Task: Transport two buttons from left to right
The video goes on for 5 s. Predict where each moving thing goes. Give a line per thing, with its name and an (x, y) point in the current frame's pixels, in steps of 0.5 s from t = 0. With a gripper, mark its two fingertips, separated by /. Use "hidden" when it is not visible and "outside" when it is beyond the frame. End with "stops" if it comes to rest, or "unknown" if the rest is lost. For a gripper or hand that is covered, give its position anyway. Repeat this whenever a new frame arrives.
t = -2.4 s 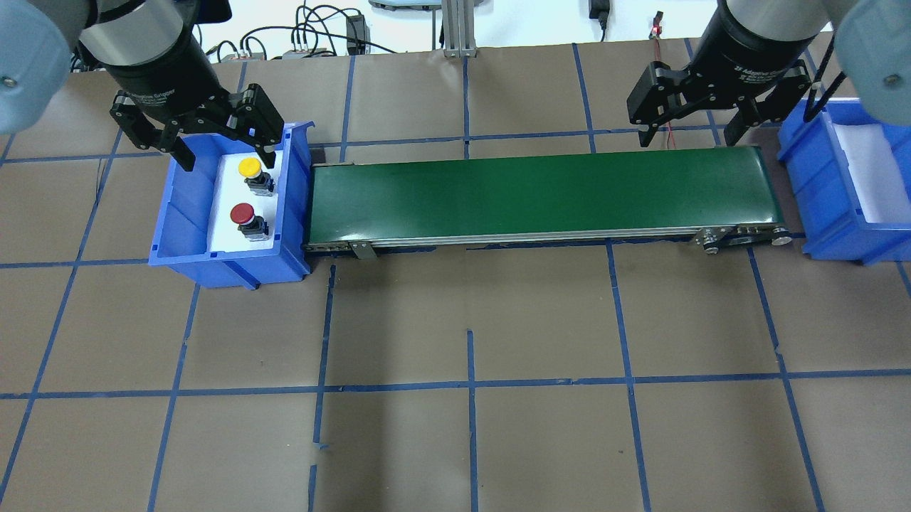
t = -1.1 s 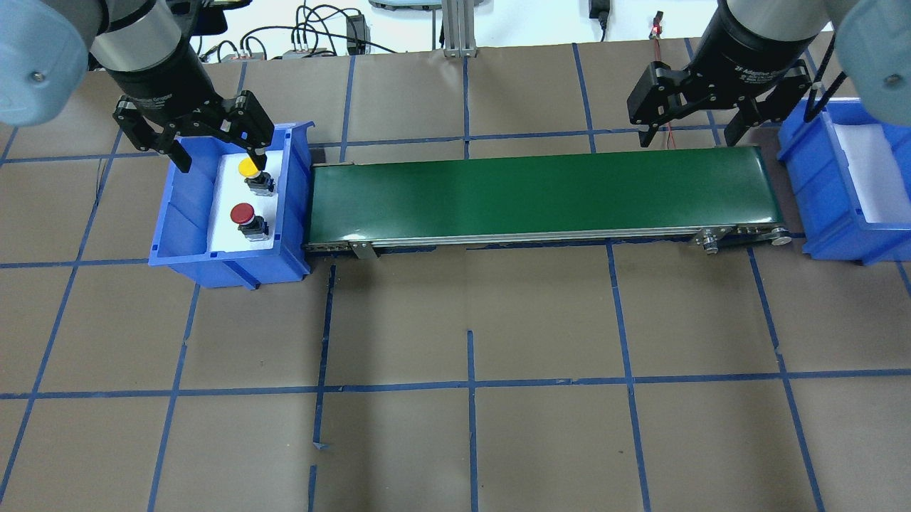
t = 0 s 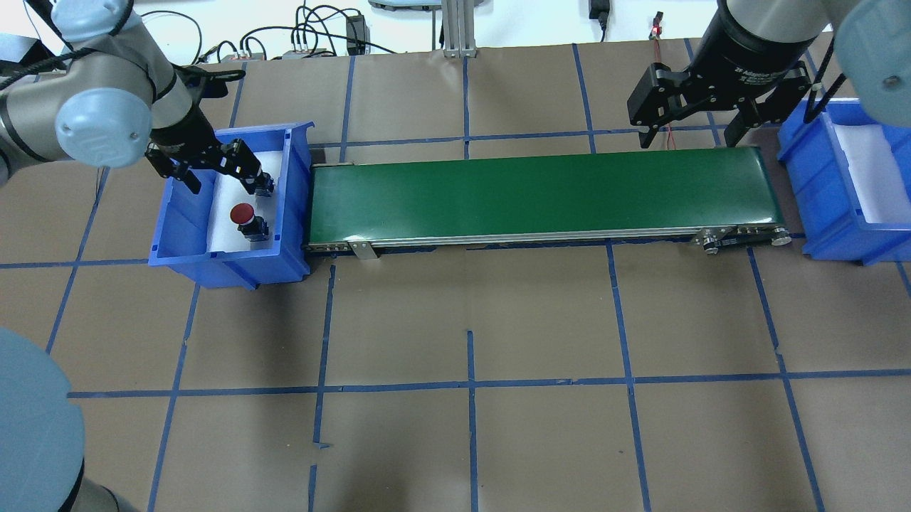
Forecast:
red push button: (249, 222) (249, 222) (249, 222) (249, 222) (249, 222) (246, 219) (231, 196) (276, 172) (327, 156) (361, 165) (367, 171)
robot's left gripper: (202, 191)/(253, 191) (220, 212)/(267, 213) (229, 220)/(267, 221) (227, 216)/(264, 216) (233, 217)/(267, 217) (238, 215)/(257, 215) (224, 193)/(244, 194) (243, 157)/(264, 156) (320, 154)/(340, 153) (351, 163)/(371, 163) (357, 174)/(377, 174)

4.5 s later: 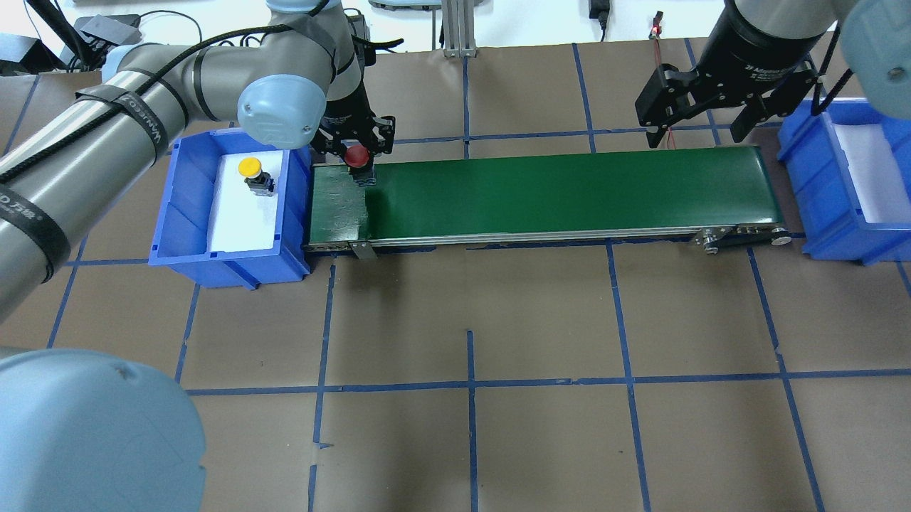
red push button: (360, 165) (366, 171) (373, 176) (382, 179) (391, 179) (397, 178) (406, 178) (415, 178) (422, 177) (429, 176) (437, 176)
robot's left gripper: (350, 162)/(369, 162) (357, 173)/(376, 173) (347, 168)/(386, 168) (296, 138)/(352, 135) (219, 132)/(273, 128) (212, 143)/(263, 138) (222, 166)/(269, 157) (232, 176)/(271, 166) (243, 175)/(262, 170) (233, 167)/(252, 163) (220, 150)/(242, 147)
robot's right gripper: (654, 141)/(731, 137) (650, 138)/(728, 133) (649, 137)/(727, 131) (650, 137)/(727, 131) (654, 137)/(730, 131) (653, 139)/(729, 133) (654, 140)/(730, 134) (657, 138)/(734, 132) (686, 141)/(765, 135) (710, 158)/(787, 141) (720, 172)/(777, 136)

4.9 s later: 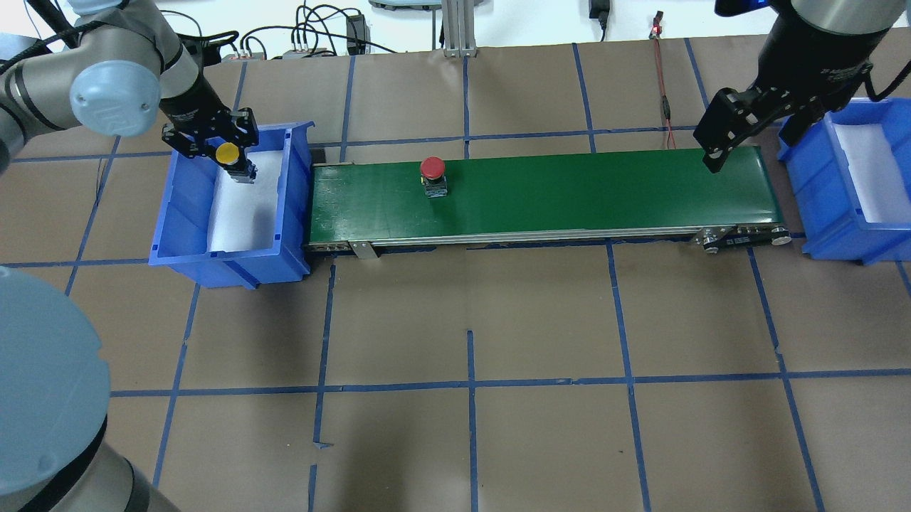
red push button: (434, 176) (443, 176) (453, 176) (461, 176) (468, 176) (475, 175) (484, 175) (491, 175) (499, 174) (507, 174) (514, 174)
yellow push button: (235, 162) (289, 169) (342, 175) (383, 181) (380, 181) (379, 182) (388, 182) (395, 182) (404, 182) (412, 181) (419, 181)
robot's left gripper: (217, 155)/(238, 152) (265, 140)/(288, 138) (348, 161)/(370, 159) (370, 180)/(391, 178) (362, 178)/(383, 176) (351, 175)/(397, 169) (325, 146)/(381, 139) (235, 137)/(299, 130) (177, 142)/(247, 133) (186, 161)/(256, 155) (200, 169)/(269, 163)
robot's right gripper: (716, 169)/(779, 137) (730, 186)/(766, 140) (754, 185)/(764, 133) (739, 187)/(745, 141) (720, 192)/(725, 146) (721, 188)/(722, 142) stops

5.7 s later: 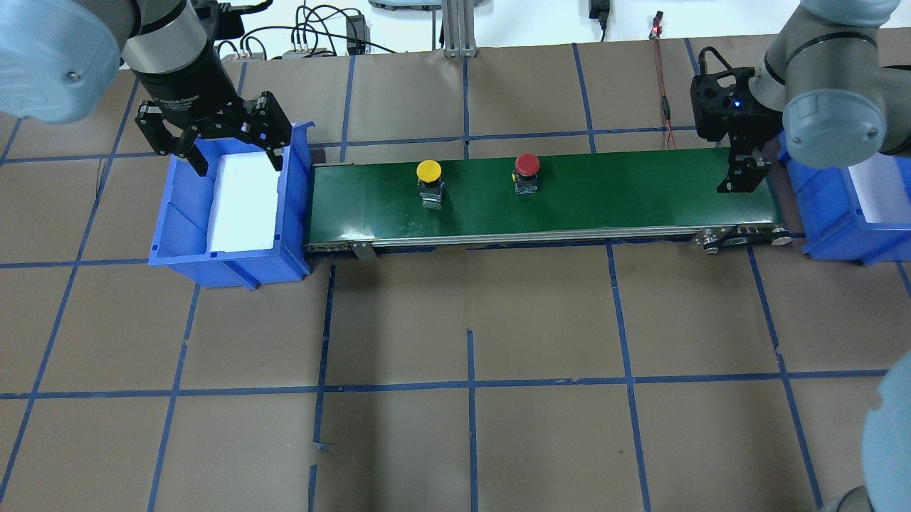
red push button: (525, 174) (532, 174) (541, 173) (549, 172) (557, 172) (564, 172) (573, 171) (581, 170) (589, 170) (598, 169) (605, 169)
yellow push button: (430, 181) (437, 180) (445, 179) (452, 179) (460, 179) (467, 179) (476, 178) (484, 178) (492, 178) (500, 178) (507, 177)
robot's right gripper: (723, 188)/(715, 141) (722, 190)/(714, 143) (721, 191)/(712, 144) (718, 189)/(710, 143) (706, 176)/(696, 130) (703, 176)/(693, 130) (701, 177)/(691, 132) stops

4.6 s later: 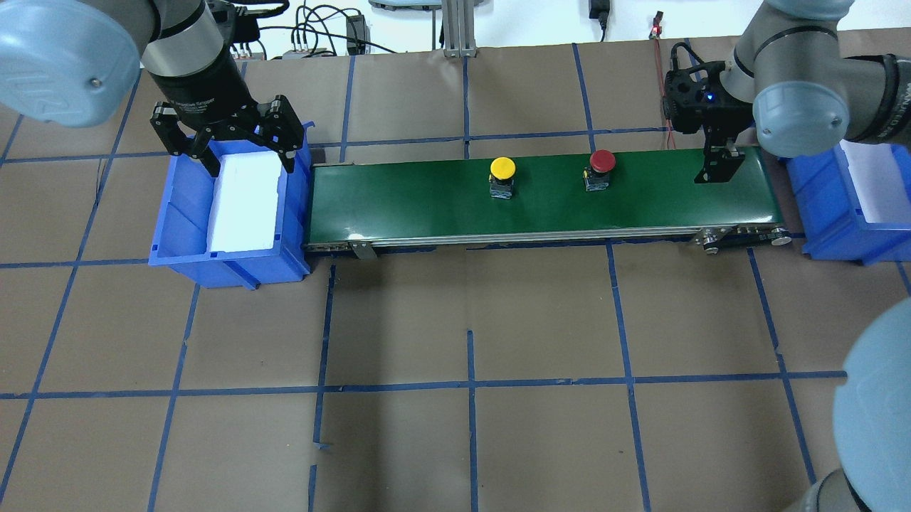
red push button: (599, 169) (607, 169) (614, 169) (622, 168) (630, 168) (639, 168) (647, 168) (655, 166) (663, 166) (672, 166) (681, 165)
yellow push button: (501, 178) (508, 177) (516, 176) (523, 176) (532, 175) (541, 175) (548, 175) (557, 174) (566, 174) (575, 174) (583, 174)

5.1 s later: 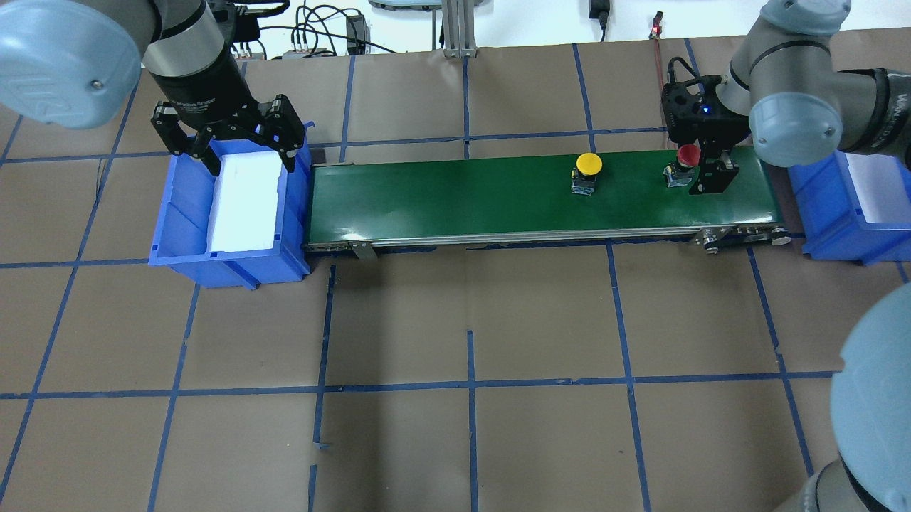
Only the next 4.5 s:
red push button: (683, 165) (690, 165) (714, 150) (805, 123) (882, 128) (888, 152) (893, 175) (892, 177) (886, 166) (884, 164)
yellow push button: (585, 174) (595, 172) (602, 172) (612, 172) (620, 172) (629, 171) (638, 171) (647, 169) (657, 169) (665, 169)
robot's right gripper: (695, 191)/(685, 148) (694, 189)/(685, 155) (707, 172)/(702, 155) (790, 134)/(787, 115) (906, 156)/(901, 136) (903, 187)/(898, 169) (896, 190)/(891, 172) (894, 191)/(889, 171) (903, 197)/(892, 157) outside

